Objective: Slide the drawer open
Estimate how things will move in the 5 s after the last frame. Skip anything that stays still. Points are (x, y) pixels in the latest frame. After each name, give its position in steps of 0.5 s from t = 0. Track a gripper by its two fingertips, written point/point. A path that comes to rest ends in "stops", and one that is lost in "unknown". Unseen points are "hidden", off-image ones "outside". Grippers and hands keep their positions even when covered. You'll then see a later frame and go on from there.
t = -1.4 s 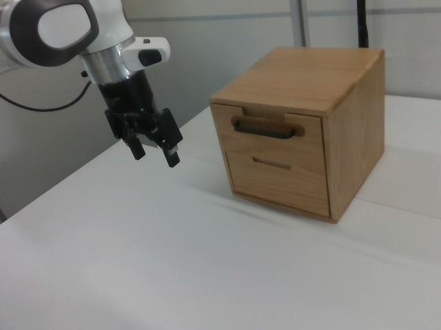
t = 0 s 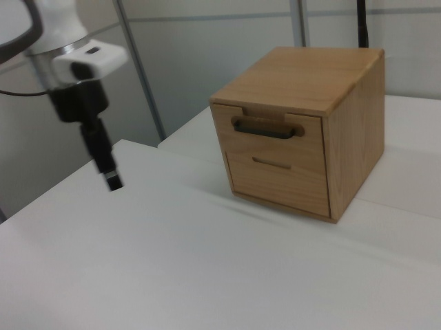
wooden drawer with black handle: (287, 117) (287, 117) (287, 117) (287, 117) (287, 117) (287, 117) (287, 117) (287, 117) (282, 124) (270, 139) (257, 156)
gripper: (117, 186)/(111, 165) (83, 202)/(96, 166) (107, 201)/(131, 159) (166, 175)/(185, 136) (215, 161)/(228, 125) (249, 157)/(258, 122) (249, 150)/(254, 119) (252, 142)/(254, 129) (252, 136)/(253, 129) (240, 148)/(241, 142) (219, 181)/(221, 175)

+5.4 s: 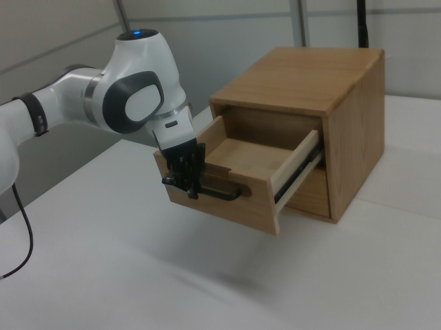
gripper: (196, 197)/(200, 192) (200, 183)/(207, 173) (185, 162)/(189, 136) (168, 166)/(152, 148) (180, 171)/(153, 161) (186, 172)/(158, 163) (187, 173)/(160, 165) (199, 182)/(171, 174) (199, 179)/(171, 171) stops

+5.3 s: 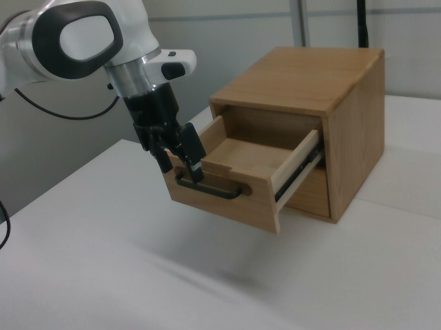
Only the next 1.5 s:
gripper: (198, 178)/(170, 170) (198, 178)/(170, 170) (197, 176)/(169, 167) (193, 172)/(165, 162)

